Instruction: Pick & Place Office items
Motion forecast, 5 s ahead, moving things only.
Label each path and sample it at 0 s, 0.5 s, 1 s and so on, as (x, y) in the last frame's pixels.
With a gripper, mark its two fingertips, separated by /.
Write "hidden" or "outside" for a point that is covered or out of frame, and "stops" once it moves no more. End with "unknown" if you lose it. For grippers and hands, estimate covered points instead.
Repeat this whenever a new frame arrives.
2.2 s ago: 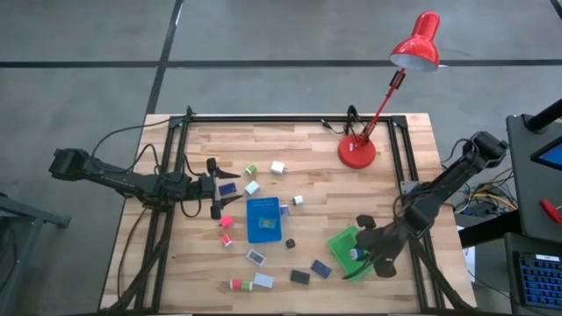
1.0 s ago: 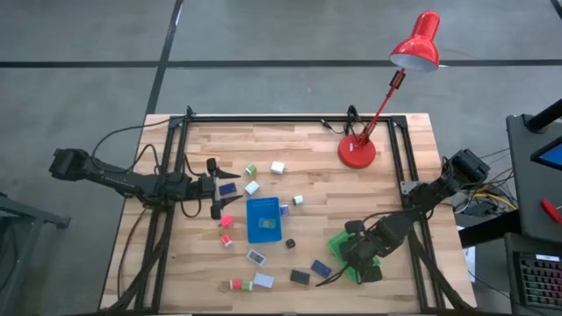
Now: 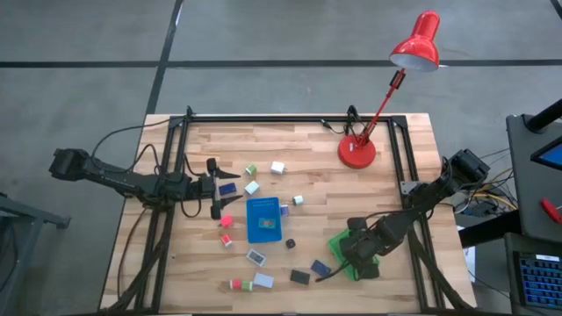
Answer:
robot's left gripper: (241, 177)/(243, 196) (241, 177)/(243, 196) (241, 177)/(243, 196) (239, 175)/(242, 193) (233, 174)/(237, 191) (226, 175)/(232, 190) (224, 175)/(230, 191) (223, 177)/(228, 192) (227, 178)/(230, 193) (227, 183)/(230, 198) (226, 184)/(229, 199)
robot's right gripper: (353, 259)/(351, 247) (351, 260)/(349, 245) (349, 254)/(347, 240) (332, 236)/(332, 221) (324, 220)/(325, 205) (324, 208)/(326, 194) stops

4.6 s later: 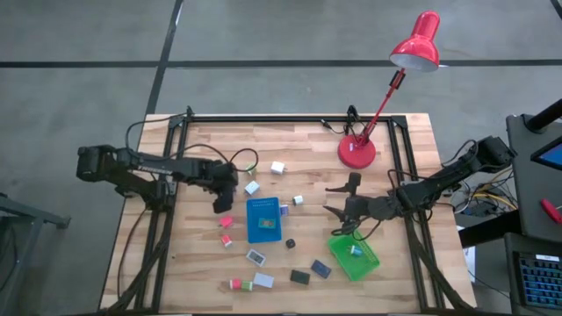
robot's left gripper: (226, 184)/(229, 199) (226, 184)/(229, 199) (227, 184)/(229, 191) (228, 184)/(229, 191) (236, 184)/(238, 191) (238, 179)/(239, 187) (240, 176)/(241, 184) (239, 180)/(238, 188) (239, 180)/(238, 189) (239, 186)/(237, 194) (244, 193)/(242, 202)
robot's right gripper: (323, 205)/(325, 191) (323, 205)/(325, 191) (323, 205)/(325, 191) (323, 205)/(325, 191) (323, 205)/(325, 191) (323, 205)/(325, 191) (323, 205)/(326, 191) (323, 205)/(325, 191) (331, 208)/(332, 194) (336, 209)/(336, 195) (336, 209)/(336, 195)

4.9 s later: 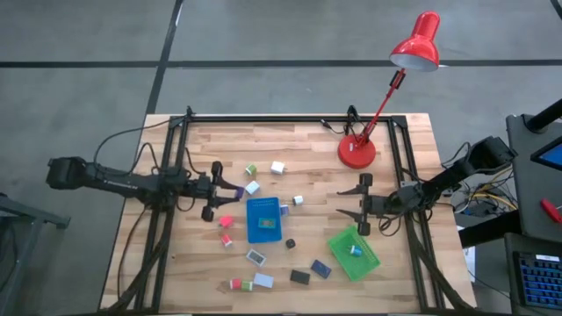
dark blue box: (240, 193) (252, 202) (261, 208) hidden hidden hidden hidden hidden hidden (261, 212) (261, 212)
robot's left gripper: (241, 192)/(240, 200) (257, 200)/(255, 208) (265, 206)/(263, 214) (263, 210)/(261, 217) (264, 210)/(262, 218) (263, 210)/(262, 217) (263, 208)/(261, 221) (265, 204)/(263, 217) (273, 197)/(272, 210) (282, 192)/(280, 206) (290, 191)/(289, 204)

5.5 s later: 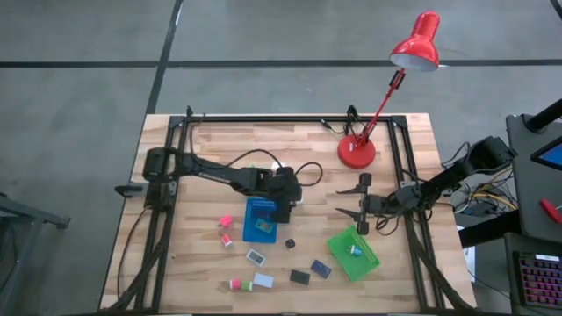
white pencil sharpener: (298, 200) (298, 200) (298, 200) (298, 200) hidden hidden hidden hidden hidden hidden (271, 190)
robot's left gripper: (296, 192)/(295, 205) (297, 193)/(296, 206) (297, 194)/(296, 207) (296, 196)/(296, 208) (297, 196)/(296, 209) (297, 196)/(297, 202) (300, 191)/(300, 198) (295, 184)/(295, 191) (278, 180)/(278, 187) (263, 178)/(263, 185) (267, 184)/(267, 191)
robot's right gripper: (335, 208)/(336, 194) (335, 208)/(336, 195) (335, 208)/(336, 195) (335, 208)/(336, 195) (335, 208)/(336, 195) (335, 208)/(336, 195) (334, 209)/(335, 196) (331, 208)/(332, 194) (312, 205)/(312, 191) (283, 197)/(282, 184) (280, 197)/(280, 184)

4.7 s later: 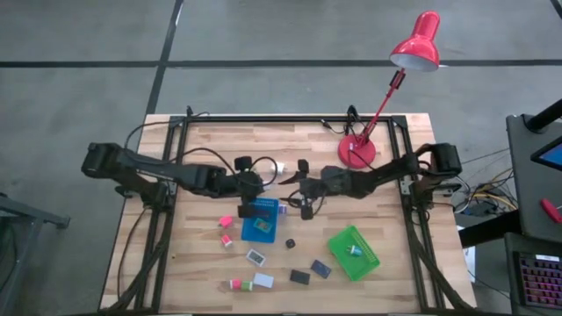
robot's left gripper: (263, 182)/(264, 189) (269, 186)/(269, 193) (272, 186)/(272, 193) (274, 186)/(275, 193) (276, 187)/(276, 195) (276, 187)/(276, 194) (276, 187)/(277, 194) (278, 188)/(278, 196) (277, 189)/(277, 196) (273, 188)/(272, 201) (268, 181)/(268, 198)

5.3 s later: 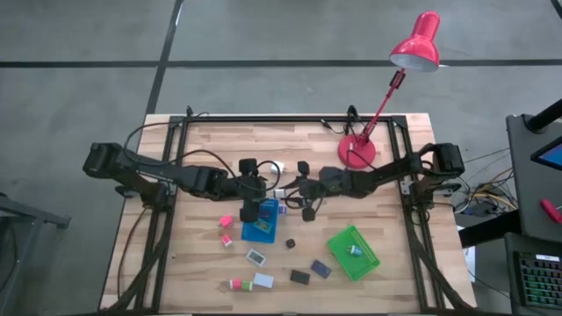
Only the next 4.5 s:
white pencil sharpener: (279, 193) (283, 201) (298, 208) (313, 215) (326, 224) (337, 235) (346, 243) (350, 244) stops
robot's left gripper: (267, 180)/(268, 197) (266, 178)/(266, 195) (245, 173)/(246, 191) (234, 174)/(235, 192) stops
robot's right gripper: (281, 198)/(280, 191) (285, 205)/(284, 198) (299, 207)/(298, 200) (317, 216)/(316, 209) (329, 229)/(327, 222) (339, 238)/(337, 231) (349, 250)/(347, 243) (352, 248)/(351, 241) (353, 251)/(352, 244) (352, 254)/(350, 244)

